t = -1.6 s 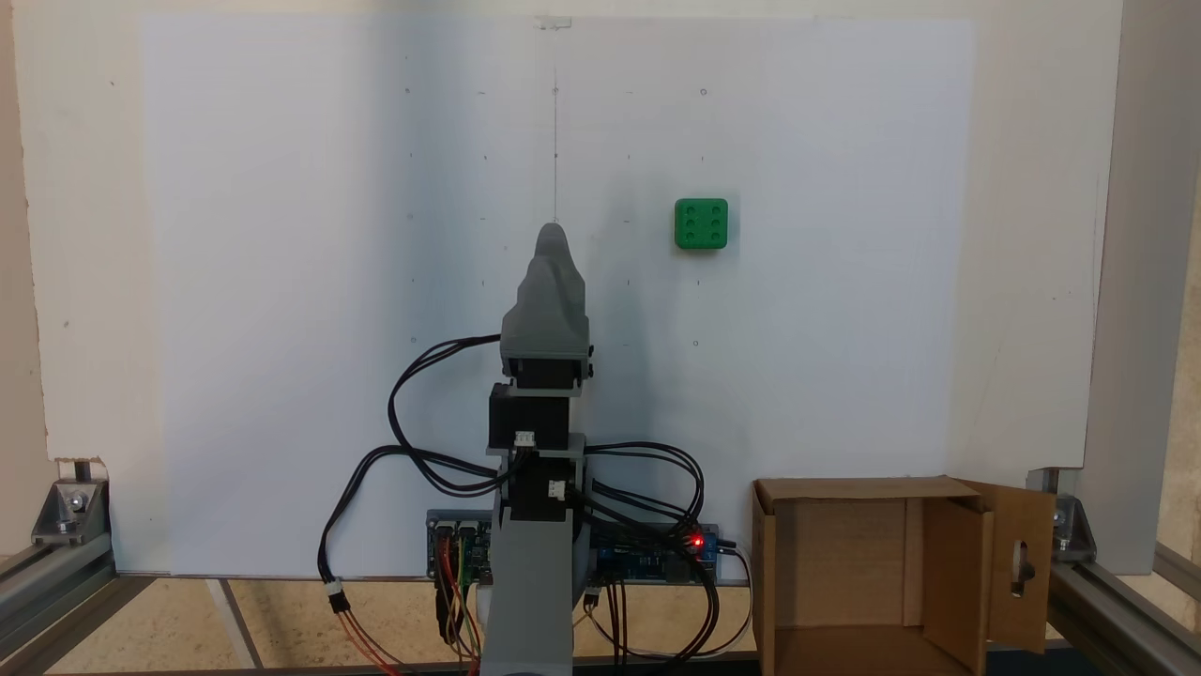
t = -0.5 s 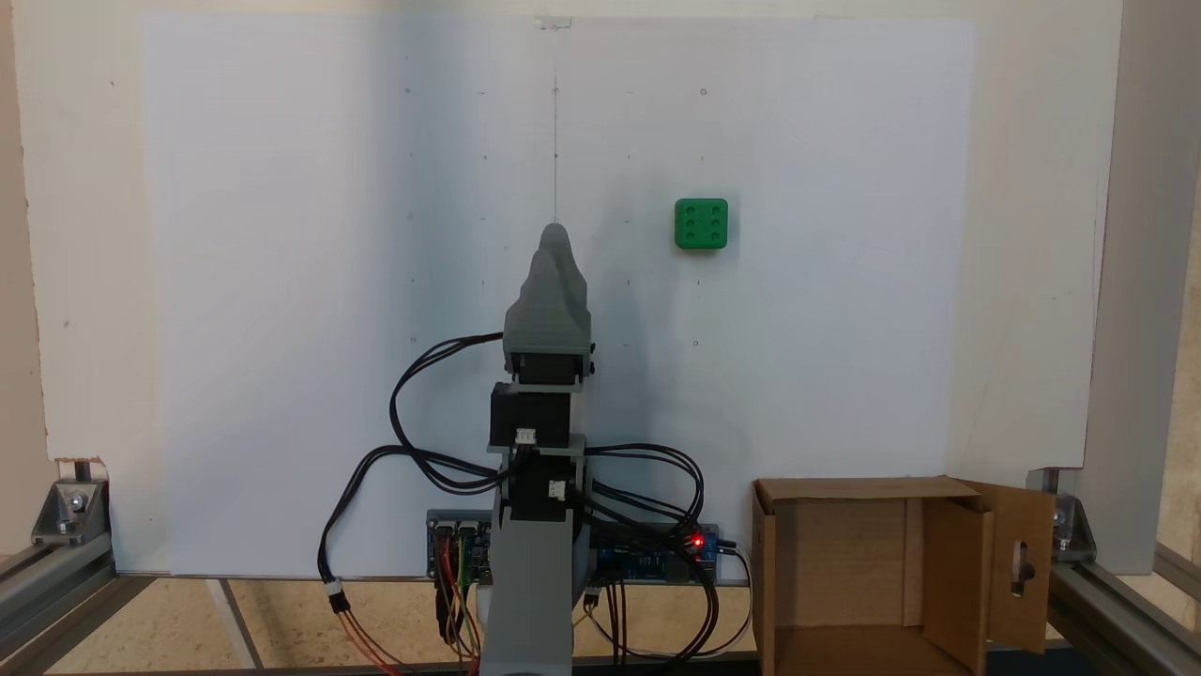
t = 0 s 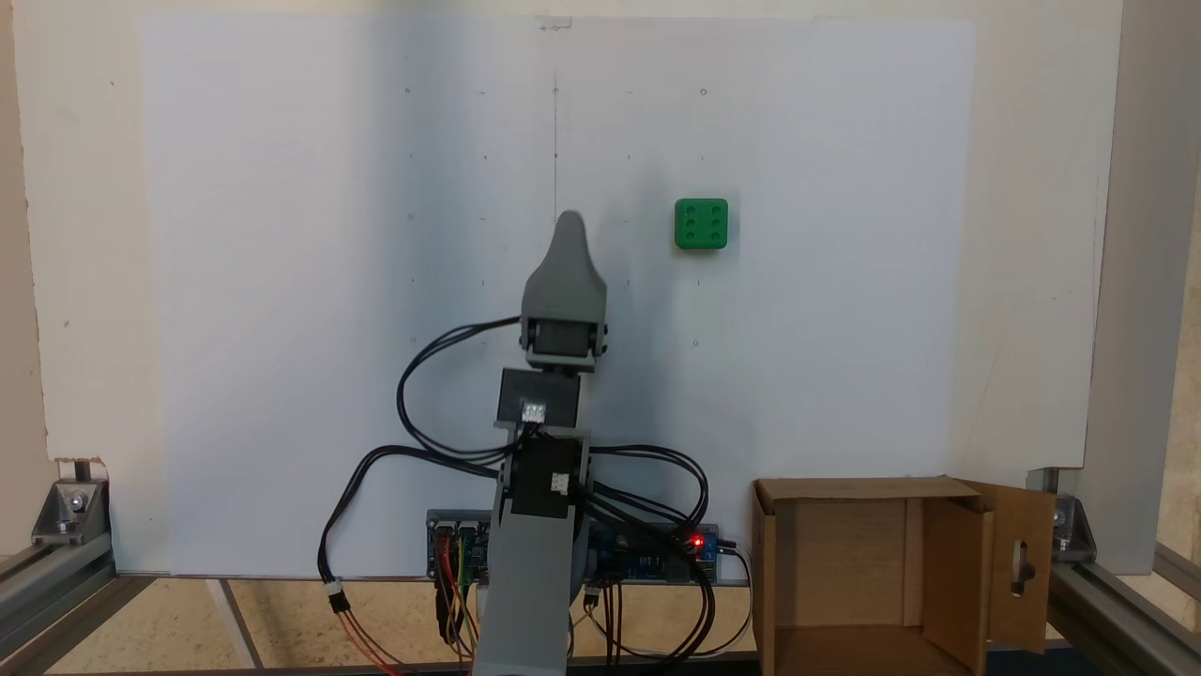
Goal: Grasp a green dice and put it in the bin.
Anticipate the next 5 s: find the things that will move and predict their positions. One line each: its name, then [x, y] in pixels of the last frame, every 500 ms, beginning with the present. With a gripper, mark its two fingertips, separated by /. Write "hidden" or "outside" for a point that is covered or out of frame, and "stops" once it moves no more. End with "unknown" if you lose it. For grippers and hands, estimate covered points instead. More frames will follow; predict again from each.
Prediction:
gripper: [564, 204]/[566, 215] [650, 164]/[635, 200] [698, 217]/[666, 293] [672, 248]/[655, 332] [697, 208]/[686, 293] [719, 177]/[706, 260] [715, 166]/[704, 248] [707, 162]/[699, 242] stops

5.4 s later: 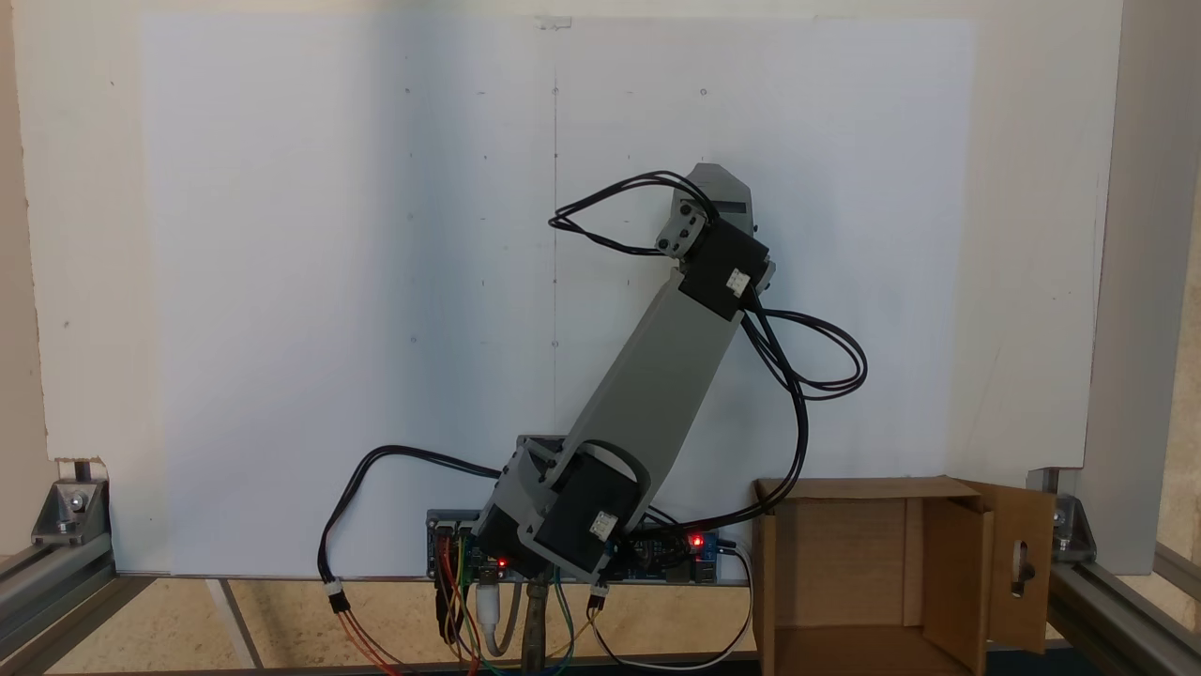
green dice: hidden hidden hidden hidden hidden [698, 237] hidden [761, 376] [870, 531] [879, 569] [865, 576]
gripper: [705, 154]/[700, 228] [706, 149]/[701, 223] [706, 148]/[701, 219] [708, 149]/[703, 220] [707, 169]/[703, 219] [701, 193]/[697, 229] [667, 256]/[656, 297] [810, 344]/[777, 373] [945, 536]/[903, 544] [978, 580]/[936, 583] [1054, 547]/[964, 555]

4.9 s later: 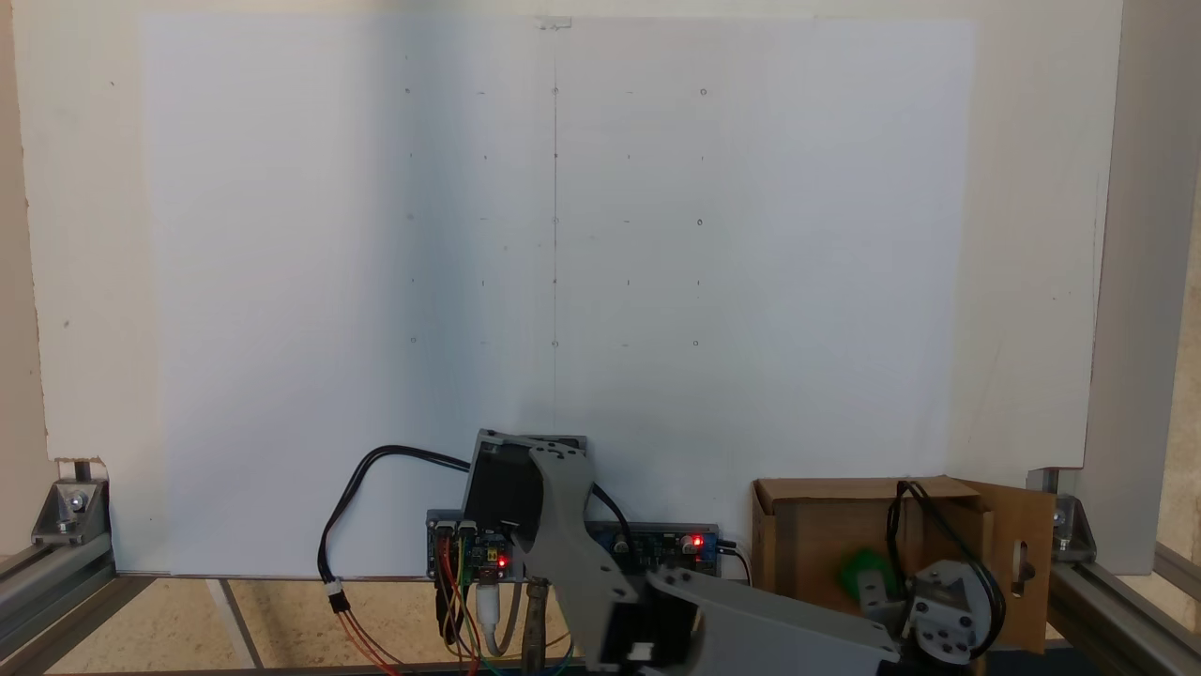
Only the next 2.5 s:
gripper: [1019, 573]/[936, 581] [1022, 287]/[924, 315] [630, 139]/[608, 212] [540, 157]/[541, 208] [541, 178]/[543, 209] [538, 225]/[540, 220]

